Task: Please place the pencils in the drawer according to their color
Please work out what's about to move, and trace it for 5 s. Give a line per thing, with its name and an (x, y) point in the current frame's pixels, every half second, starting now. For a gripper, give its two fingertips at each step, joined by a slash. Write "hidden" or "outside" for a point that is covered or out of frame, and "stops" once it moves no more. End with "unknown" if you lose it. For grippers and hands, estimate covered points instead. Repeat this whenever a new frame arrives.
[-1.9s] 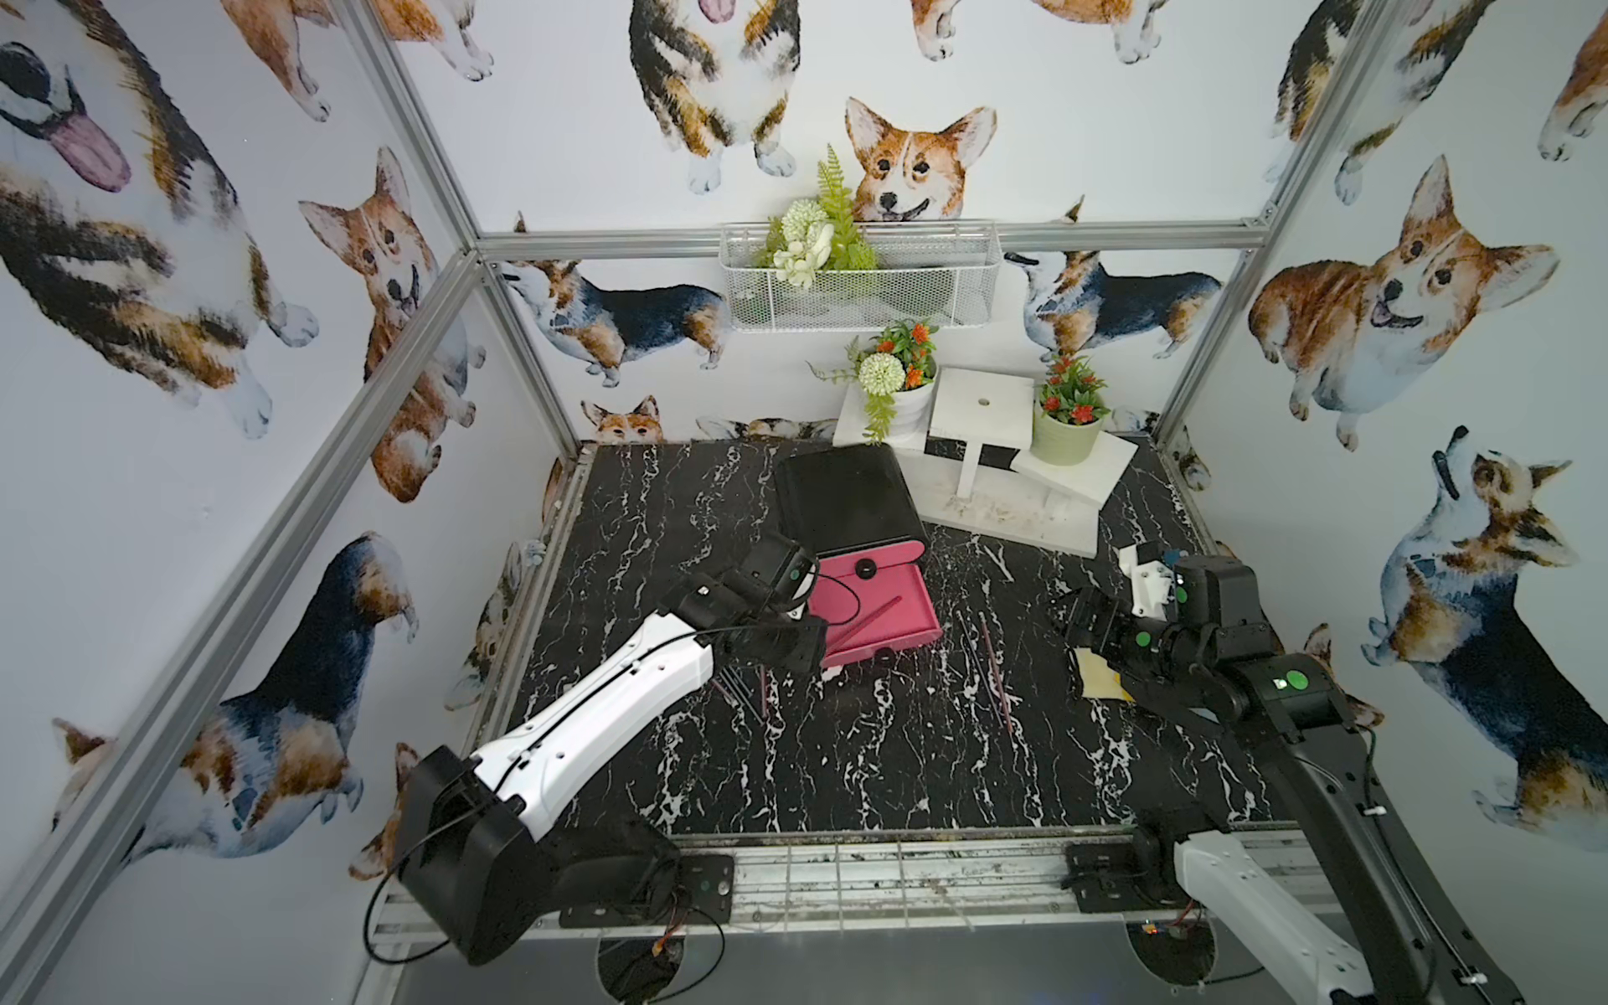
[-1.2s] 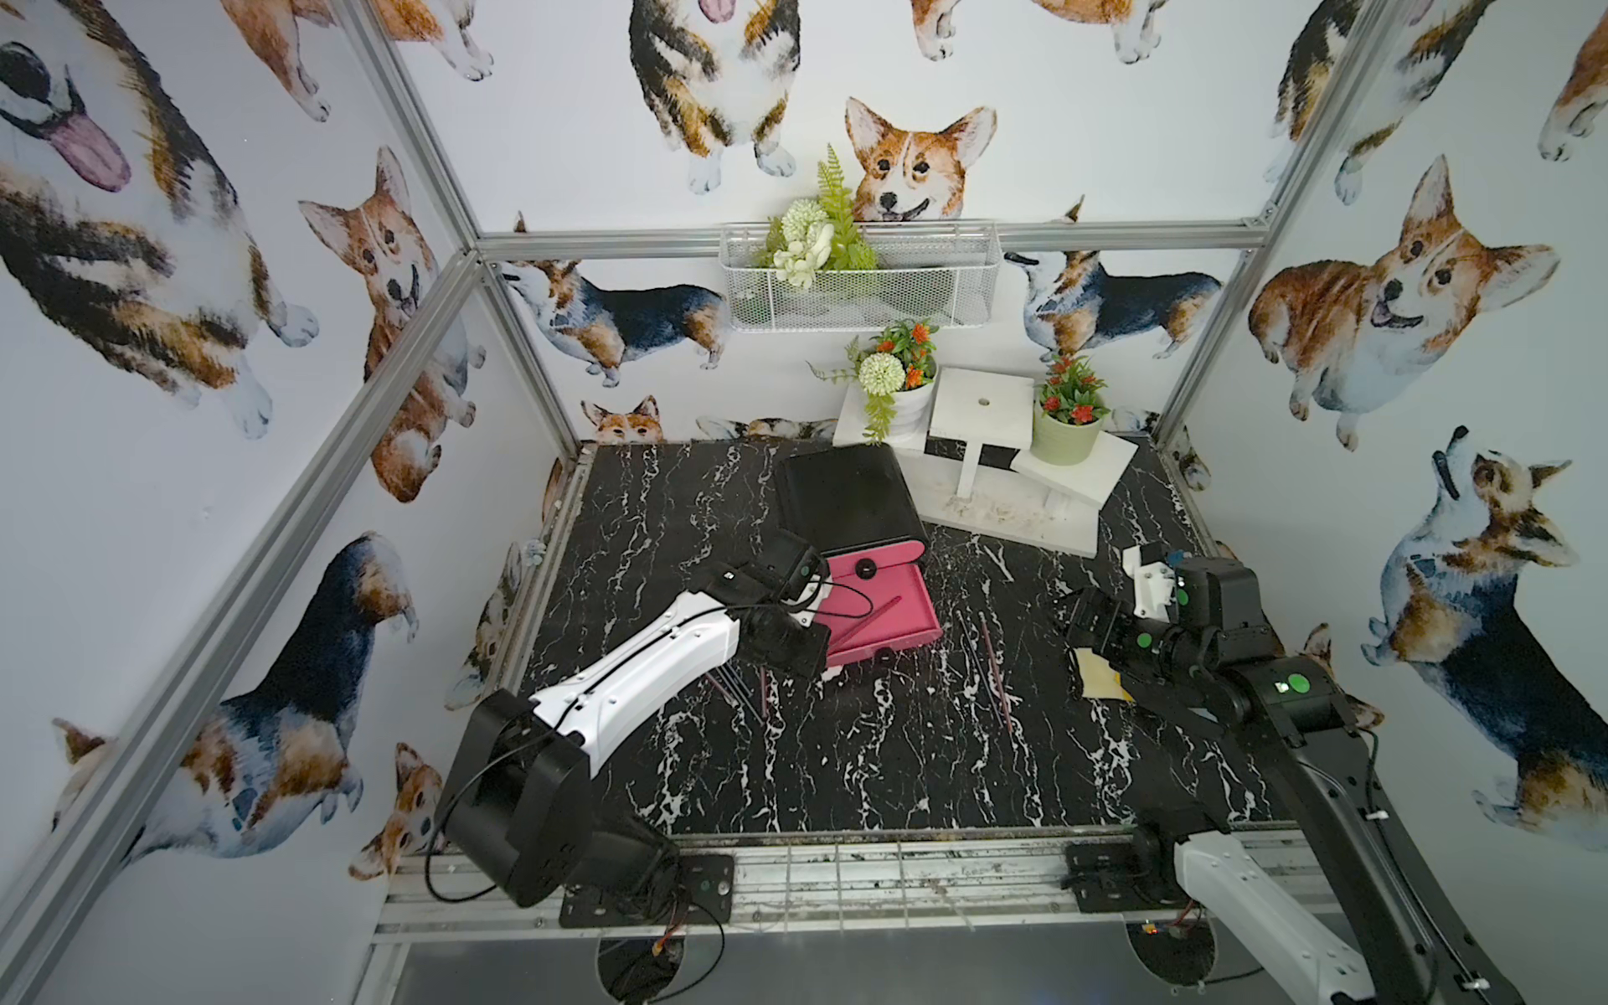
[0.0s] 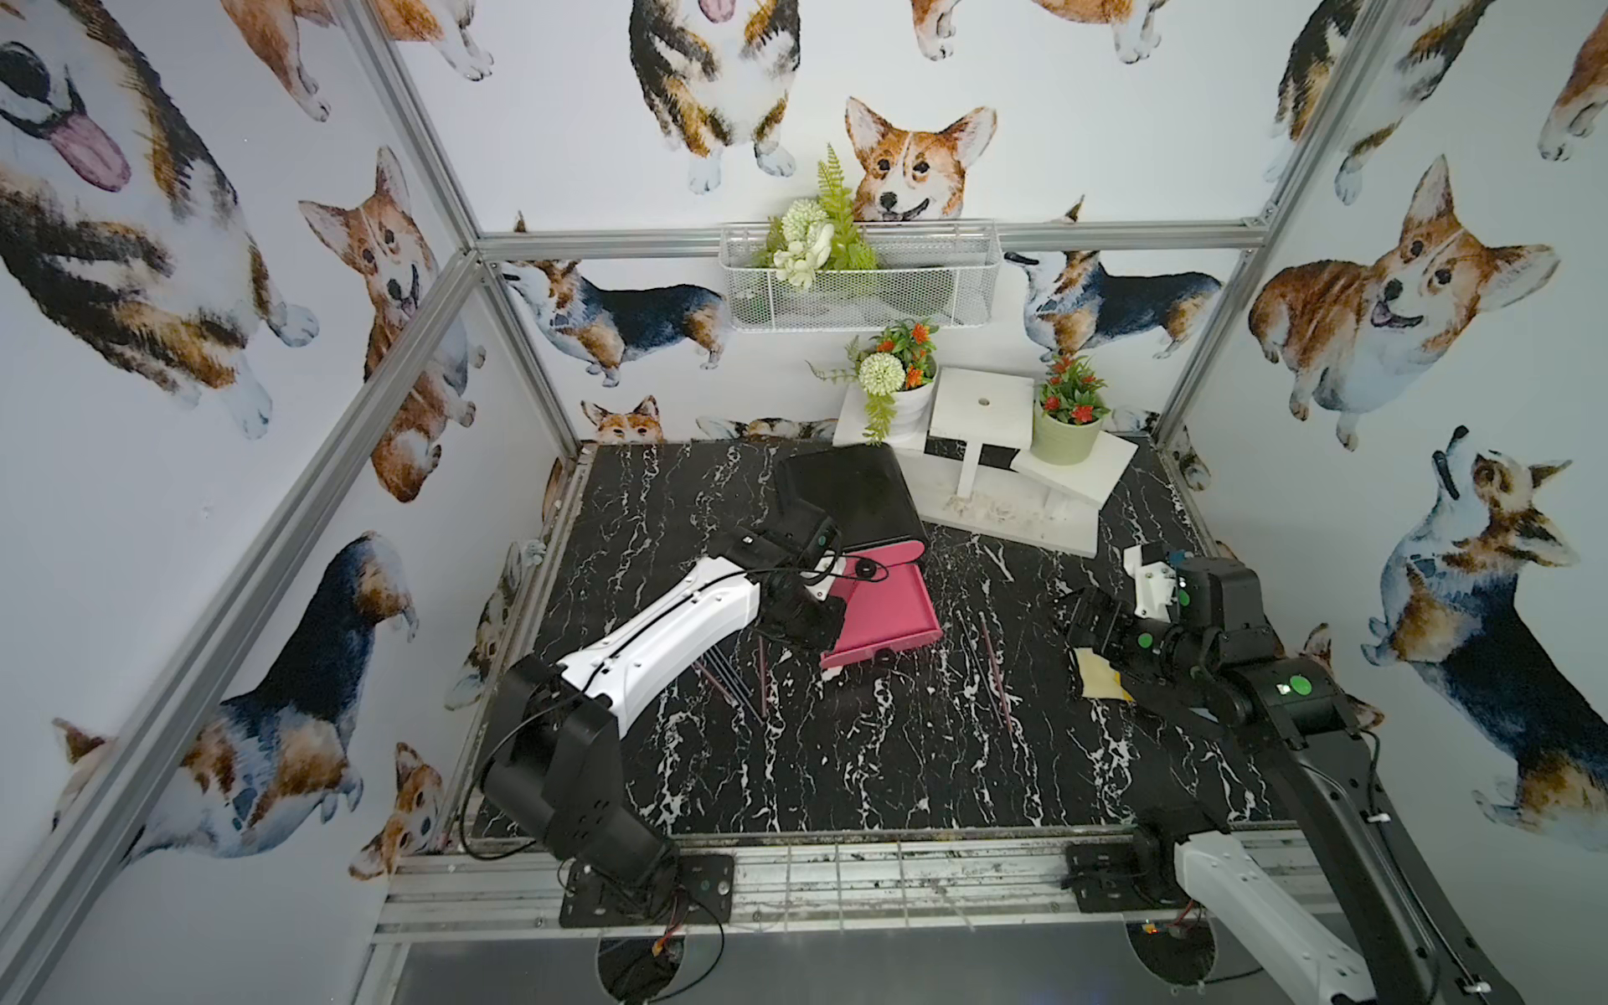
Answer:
pink pencil: (997, 676) (997, 676) (997, 676) (997, 676) (997, 676) (998, 676) (1002, 676) (1013, 671) (966, 656) (917, 645) (897, 625)
left gripper: (842, 613)/(832, 648) (846, 602)/(838, 639) (812, 603)/(804, 643) (723, 609)/(734, 644) (711, 611)/(726, 638) (708, 610)/(723, 638) (706, 608)/(721, 636) (708, 606)/(724, 636) (713, 603)/(728, 634) stops
right gripper: (1053, 626)/(1063, 595) (1050, 626)/(1061, 595) (1025, 658)/(1035, 621) (1007, 667)/(1013, 627) (995, 672)/(1006, 639) (989, 675)/(1010, 664) (994, 672)/(1008, 668) (1008, 668)/(1015, 663) (961, 668)/(969, 661) (914, 660)/(920, 653) (890, 644)/(895, 637)

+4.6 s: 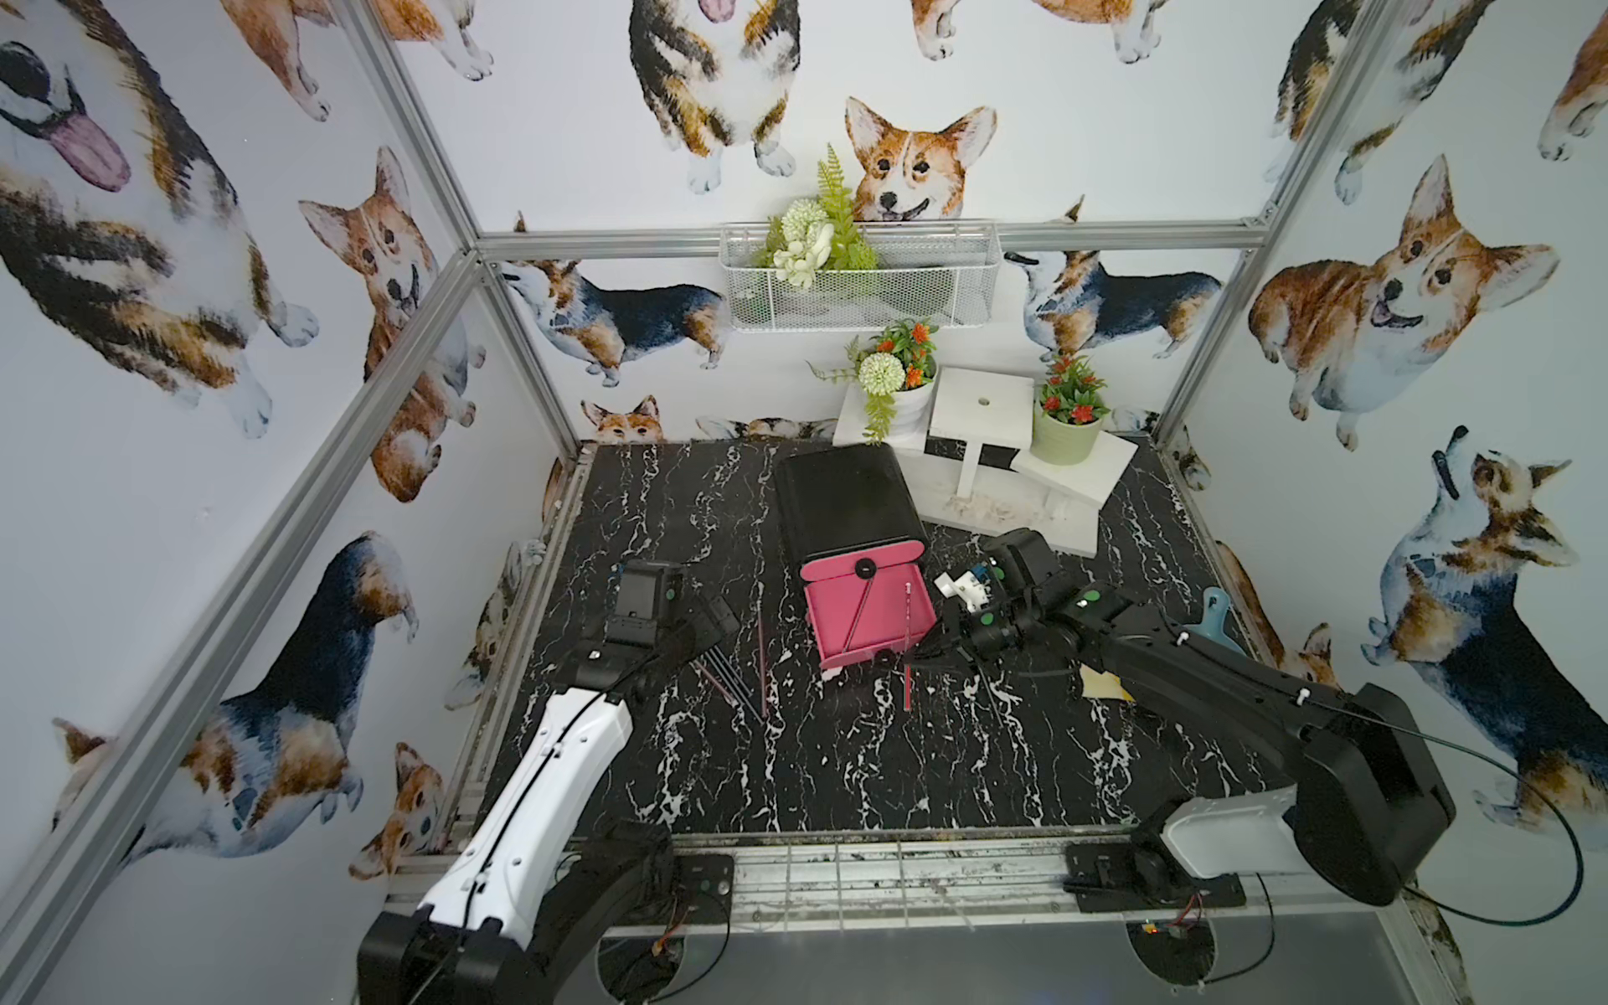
pink pencil: (907, 643) (895, 621) (884, 608) (869, 606) stops
left gripper: (724, 600)/(739, 631) (724, 600)/(739, 631) (724, 600)/(739, 631) (724, 600)/(739, 633) (721, 603)/(736, 641) (710, 622)/(730, 641) (697, 643)/(723, 638) (683, 663)/(716, 636) (682, 665)/(716, 637) (681, 663)/(716, 638) (683, 656)/(696, 651)
right gripper: (904, 658)/(909, 651) (887, 641)/(892, 633) (882, 621)/(884, 613) (874, 603)/(877, 595) (884, 608)/(879, 593) (921, 613)/(918, 590) (960, 615)/(960, 589) (1000, 618)/(1002, 588) (1000, 618)/(1002, 588) (1002, 618)/(1005, 588) (1013, 608)/(1018, 578)

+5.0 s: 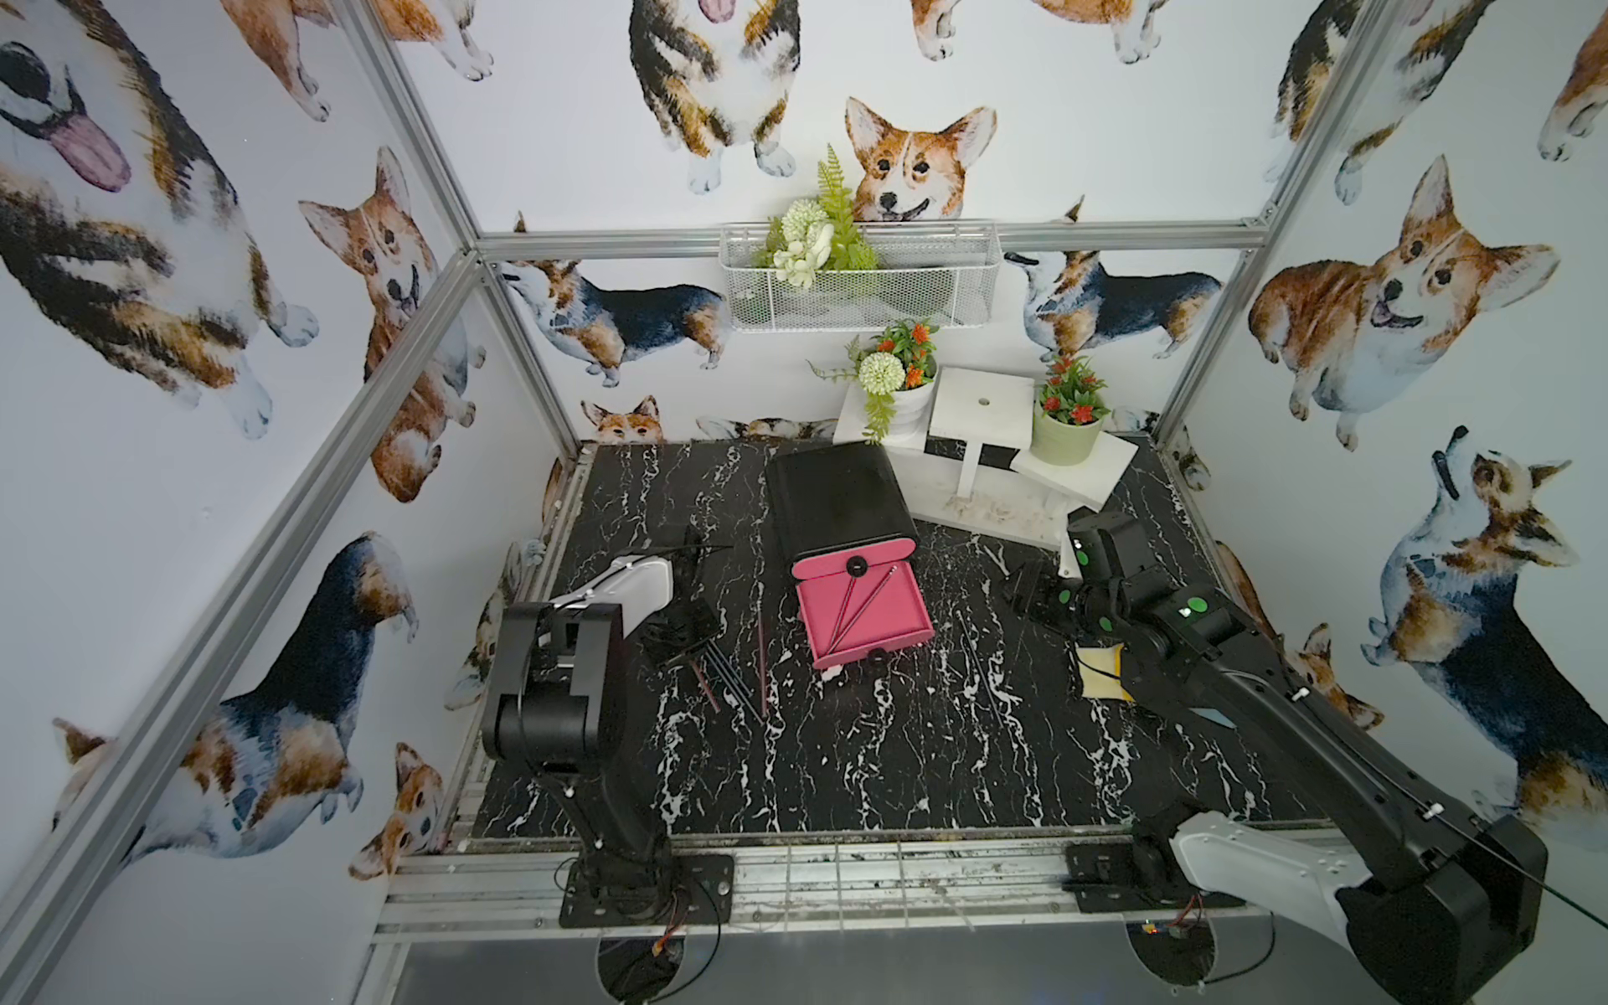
pink pencil: (694, 666) (671, 661) (711, 616) (834, 613) (862, 623) (862, 621) stops
left gripper: (683, 656)/(696, 651) (663, 651)/(676, 648) (706, 616)/(719, 616) (824, 621)/(834, 626) (862, 618)/(872, 626) (862, 618)/(872, 626) (862, 616)/(874, 626) (857, 611)/(874, 622) (851, 605)/(873, 617) (826, 611)/(852, 620) (750, 656)/(780, 651)

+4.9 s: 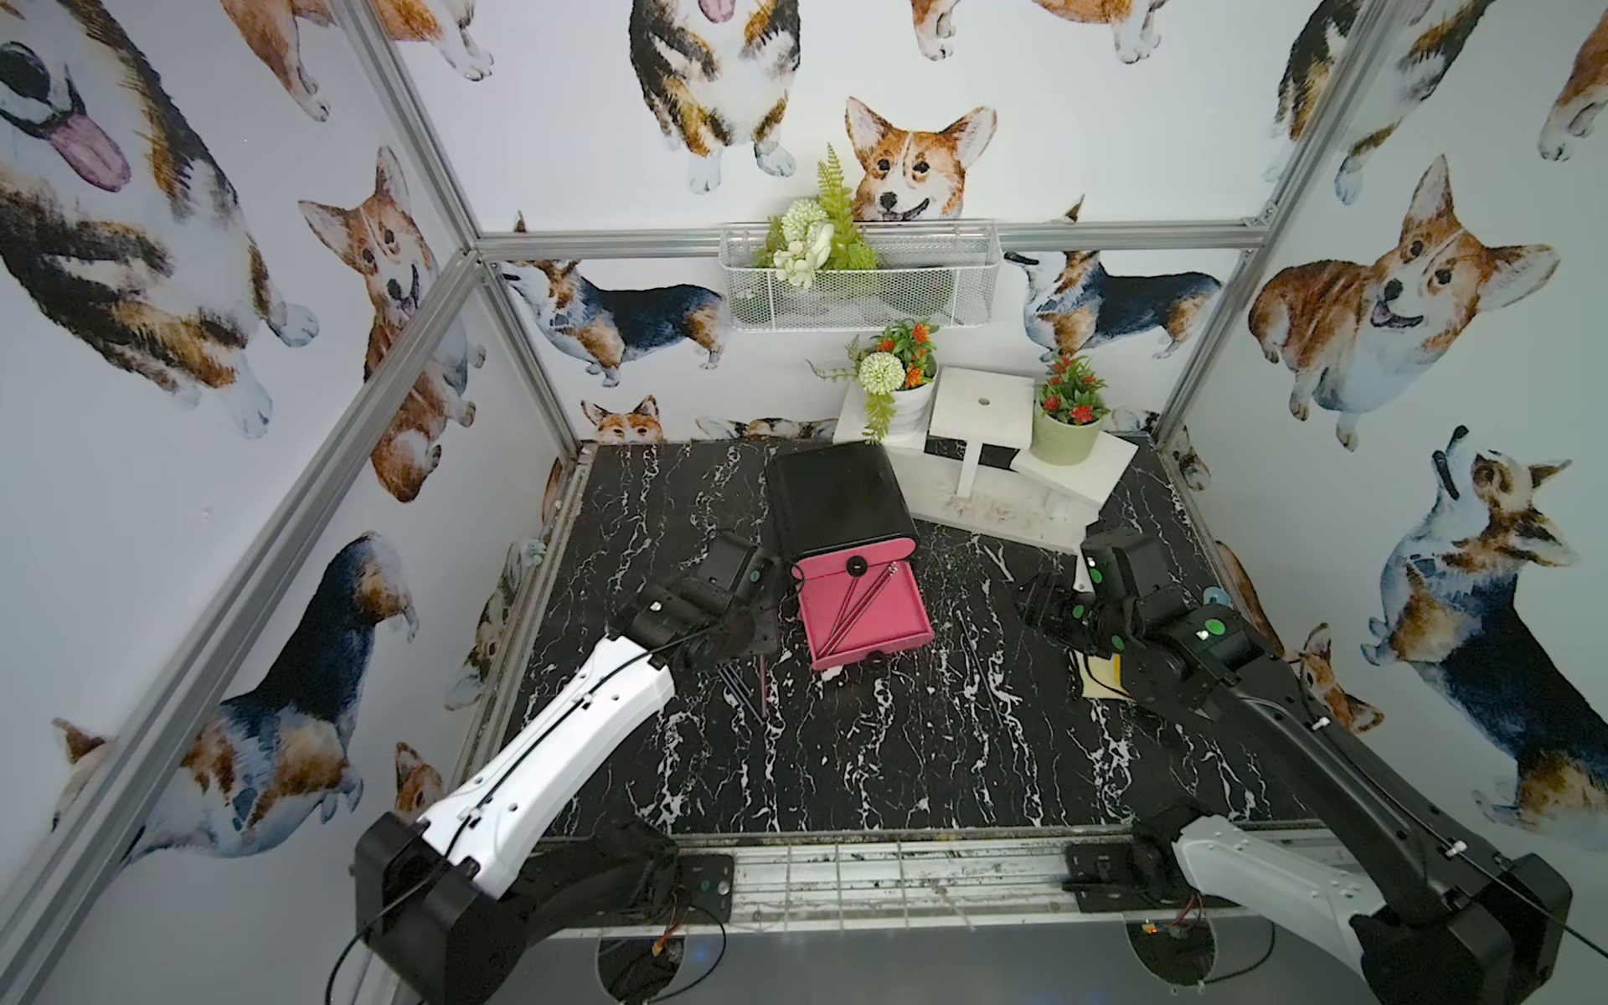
pink pencil: (761, 663) (761, 663) (761, 663) (761, 663) (759, 663) (752, 652) (751, 628) (799, 626) (842, 635) (852, 633) (856, 624)
left gripper: (751, 648)/(779, 643) (746, 678)/(781, 673) (741, 676)/(777, 671) (745, 673)/(775, 669) (751, 669)/(765, 668) (744, 657)/(757, 657) (744, 640)/(756, 642) (792, 638)/(803, 642) (833, 645)/(843, 652) (841, 642)/(851, 649) (844, 631)/(854, 639)

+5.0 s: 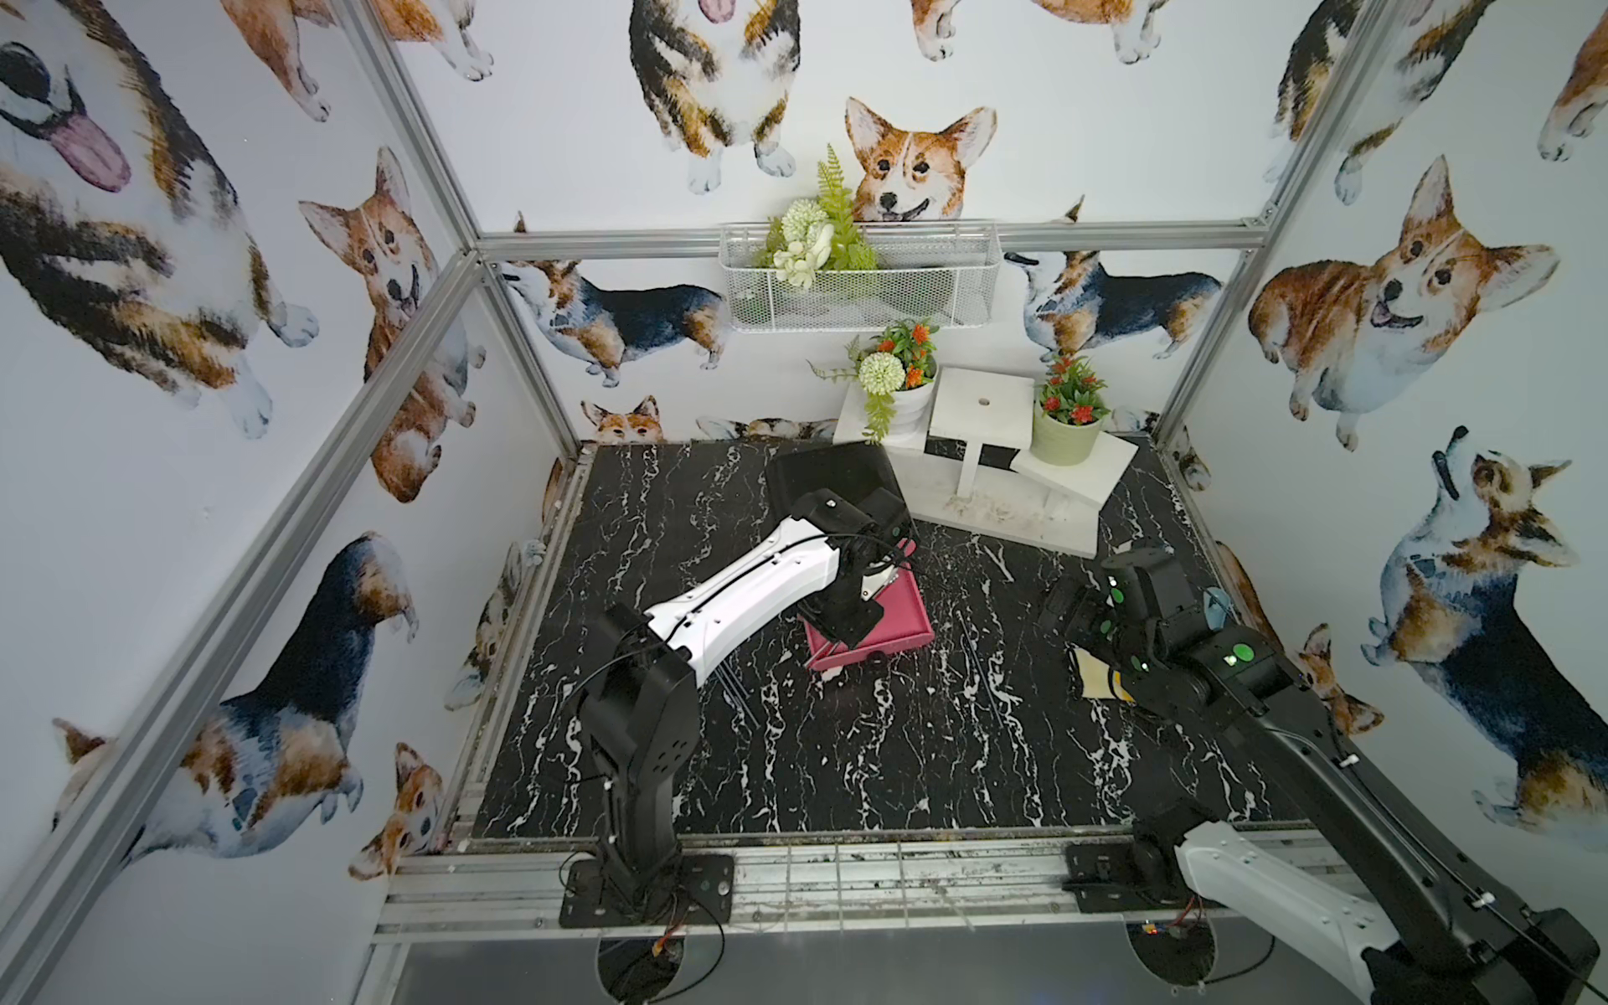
pink pencil: (857, 623) (859, 620) (861, 617) (862, 615) (863, 614) (864, 613) (864, 613) (858, 591) hidden hidden hidden
pink drawer with black knob: (864, 608) (864, 608) (864, 608) (864, 608) (864, 608) (864, 608) (864, 608) (858, 588) (854, 570) (851, 558) (849, 555)
left gripper: (844, 631)/(854, 638) (846, 625)/(860, 634) (848, 620)/(867, 630) (838, 615)/(859, 623) (819, 609)/(842, 615) (800, 604)/(825, 607) (744, 615)/(769, 608) (721, 636)/(748, 622) (723, 648)/(751, 633) stops
right gripper: (1045, 623)/(1055, 590) (1046, 624)/(1056, 591) (1047, 625)/(1057, 593) (1032, 640)/(1039, 607) (1005, 664)/(1009, 630) (978, 689)/(978, 654) (940, 677)/(940, 648) (910, 639)/(910, 620) (896, 622)/(897, 607) (886, 614)/(890, 601) (878, 612)/(885, 599)

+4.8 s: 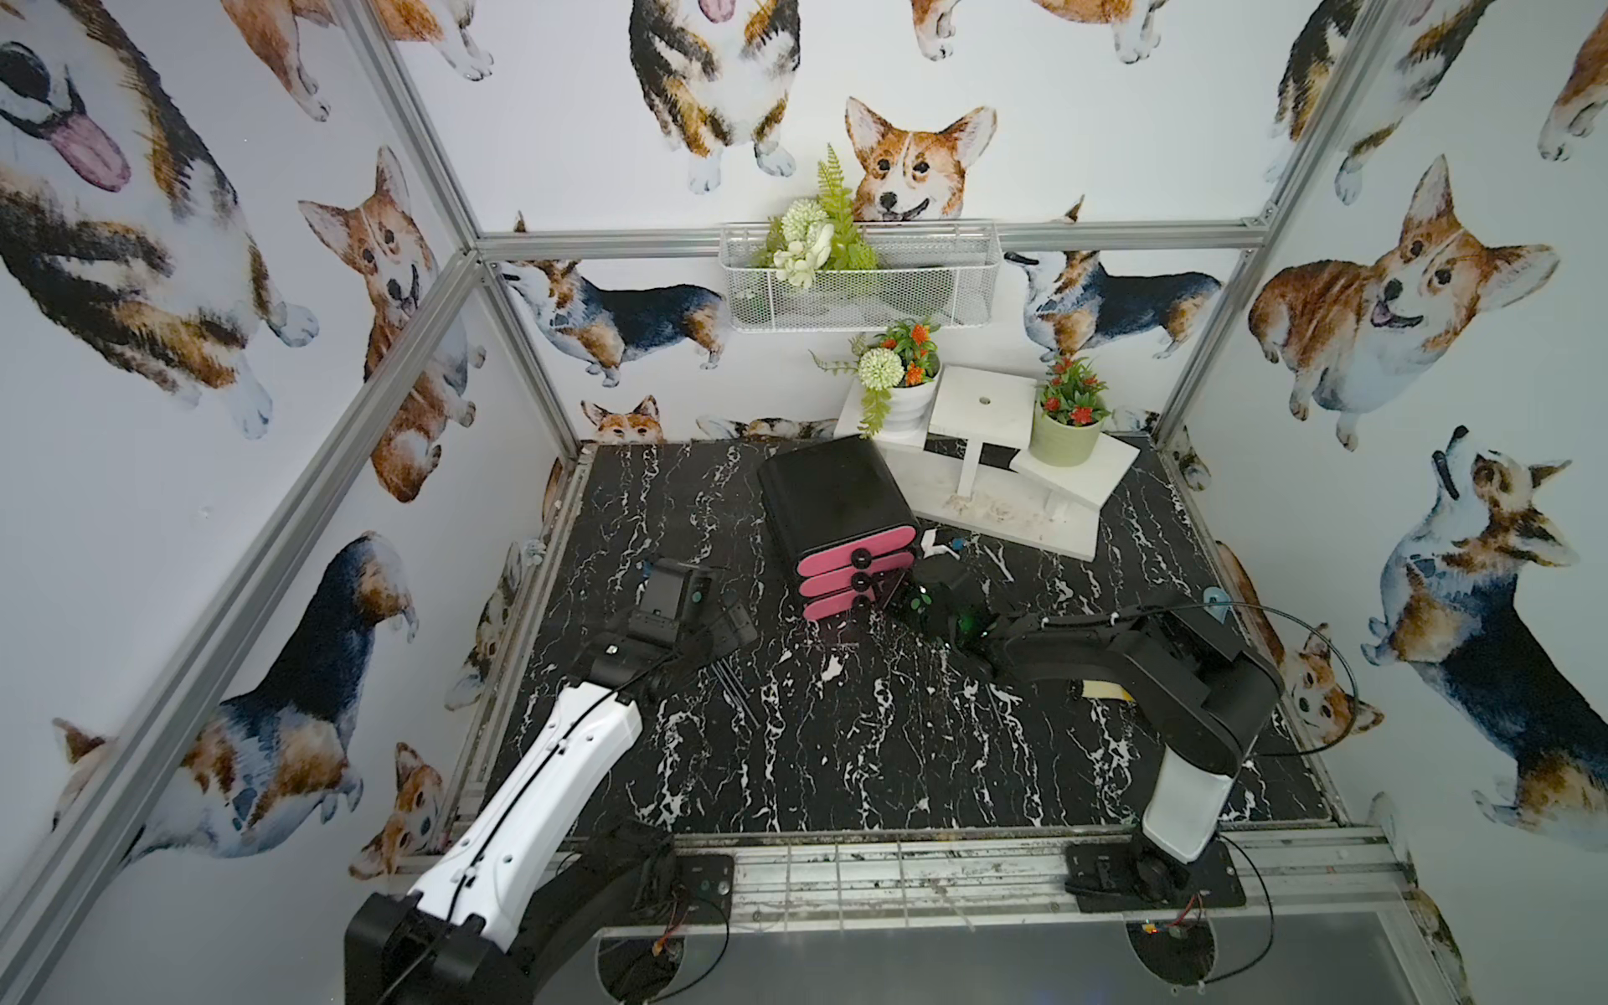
pink drawer with black knob: (847, 575) (847, 575) (847, 575) (847, 575) (847, 575) (849, 580) (855, 593) (861, 608) (866, 624) stops
right gripper: (882, 611)/(887, 598) (873, 615)/(882, 600) (864, 620)/(878, 602) (857, 621)/(873, 602) (857, 611)/(869, 600) (859, 612)/(869, 604) (865, 628)/(875, 620) (871, 647)/(881, 640) (874, 664)/(890, 647) (944, 655)/(967, 625) (1008, 657)/(1021, 622)

